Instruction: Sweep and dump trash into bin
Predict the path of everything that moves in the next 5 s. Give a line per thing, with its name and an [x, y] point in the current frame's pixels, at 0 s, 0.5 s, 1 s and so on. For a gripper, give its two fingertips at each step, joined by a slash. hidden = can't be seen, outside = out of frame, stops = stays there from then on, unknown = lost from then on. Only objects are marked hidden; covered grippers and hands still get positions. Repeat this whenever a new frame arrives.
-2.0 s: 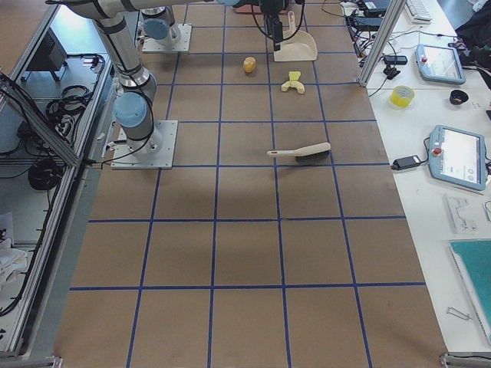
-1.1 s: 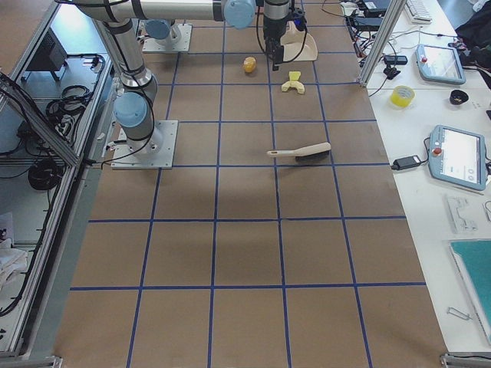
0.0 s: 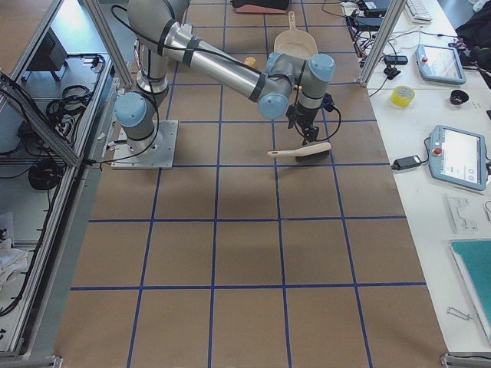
beige hand brush with black bristles: [304, 153] [304, 153] [304, 153] [304, 152] [304, 152] [304, 151] [303, 149] [299, 133] [294, 118] [292, 105] [293, 92]
beige dustpan: [295, 44] [295, 44] [295, 44] [294, 44] [293, 43] [292, 43] [292, 44] [295, 49] [298, 54] [299, 57] [298, 58]
robot's left gripper: outside [289, 11]/[305, 13] [288, 21]/[304, 22] [286, 21]/[301, 23] [286, 24]/[298, 25] [290, 25]/[295, 26] [293, 21]/[299, 22] [293, 25]/[299, 25] [292, 32]/[298, 32] [291, 36]/[297, 36] [291, 38]/[297, 38]
robot's right gripper: [290, 129]/[303, 145] [283, 147]/[294, 163] [272, 148]/[281, 163] [271, 149]/[279, 162] [273, 151]/[279, 162] [275, 154]/[279, 160] [277, 154]/[279, 159] [280, 142]/[282, 146] [270, 115]/[271, 118] [263, 98]/[262, 101] [264, 89]/[263, 92]

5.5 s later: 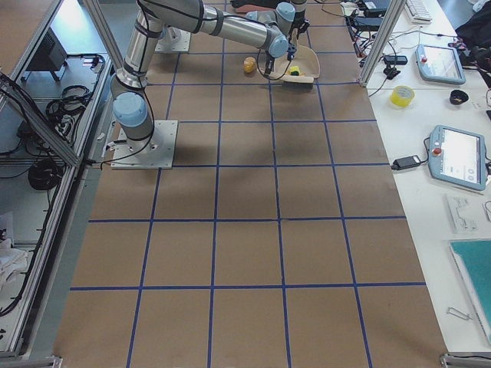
beige hand brush with black bristles: [293, 81] [295, 66] [295, 67] [282, 72] [265, 78] [253, 76] [244, 73] [248, 66] [253, 58] [256, 57] [266, 67]
beige dustpan: [297, 60] [296, 60] [295, 59] [287, 49] [277, 36] [265, 38] [253, 44] [252, 44] [251, 44] [251, 43] [255, 36]
orange potato-like lump: [249, 65] [249, 65] [249, 65] [249, 65] [249, 65] [249, 65] [250, 64] [254, 57] [258, 50] stops
yellow sponge piece: [295, 71] [295, 60] [294, 58] [287, 48] [278, 34] [267, 36] [256, 42] [255, 42] [254, 42] [254, 41] [258, 34]
pale yellow curved peel: [293, 77] hidden [293, 67] [285, 57] [275, 44] [263, 46] [252, 51] [250, 50] stops
robot's left gripper: [291, 39]/[297, 39] [291, 39]/[297, 39] [290, 37]/[296, 37] [288, 27]/[293, 27] [276, 13]/[282, 14] [258, 19]/[264, 19] [250, 23]/[256, 23] stops
robot's right gripper: [266, 73]/[265, 77] [270, 57]/[269, 60] [270, 63]/[270, 66] [258, 67]/[258, 69] [240, 71]/[240, 73] [224, 65]/[223, 67] [219, 65]/[218, 68] [222, 60]/[221, 62] [228, 49]/[227, 52] [232, 49]/[231, 52] [237, 58]/[237, 61]

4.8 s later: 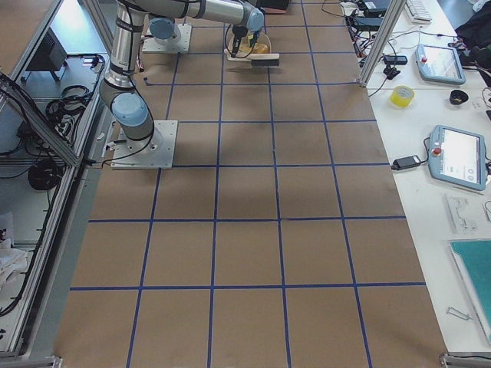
beige hand brush with black bristles: [258, 58] [276, 77] [295, 97] [301, 118] [304, 139] [305, 156] stops
beige dustpan: [252, 43] [259, 29] [266, 14] hidden hidden hidden hidden hidden hidden hidden hidden
yellow sponge piece: [254, 41] [262, 26] [270, 11] hidden hidden hidden hidden hidden hidden hidden hidden
robot's left gripper: [250, 24]/[255, 25] [254, 22]/[259, 23] [264, 2]/[270, 2] outside outside outside outside outside outside outside outside
robot's right gripper: [234, 55]/[233, 58] [246, 66]/[247, 69] [267, 91]/[267, 95] [279, 123]/[280, 127] [282, 147]/[282, 152] [276, 153]/[276, 158] [272, 153]/[272, 158] [272, 153]/[273, 158] [275, 149]/[275, 161] [278, 145]/[279, 162] [283, 136]/[285, 153]

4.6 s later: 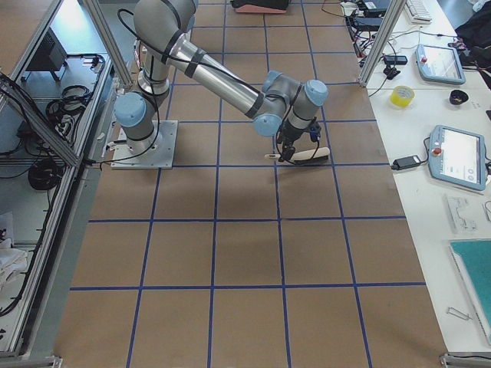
robot's right gripper: [278, 144]/[280, 161] [285, 129]/[286, 146] [279, 85]/[281, 102] [276, 40]/[277, 55] [270, 38]/[271, 52] stops

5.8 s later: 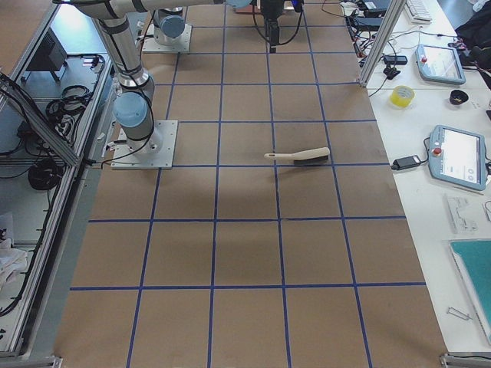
beige dustpan: [279, 3] [292, 14] [299, 26] [300, 34] [295, 37] [293, 40] stops
robot's left gripper: outside outside [298, 5]/[304, 5] [298, 14]/[304, 14] [296, 17]/[302, 18] [295, 22]/[301, 22] [297, 23]/[303, 23] [297, 24]/[303, 25] [297, 25]/[303, 25] stops

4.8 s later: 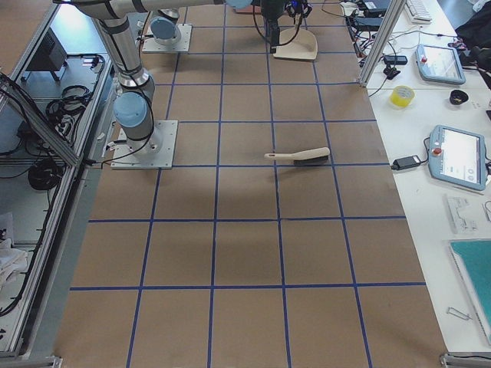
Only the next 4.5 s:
robot's left gripper: [295, 24]/[300, 24] [293, 24]/[299, 24] [292, 22]/[300, 22] [293, 12]/[303, 12] outside outside outside/[287, 4] outside outside outside

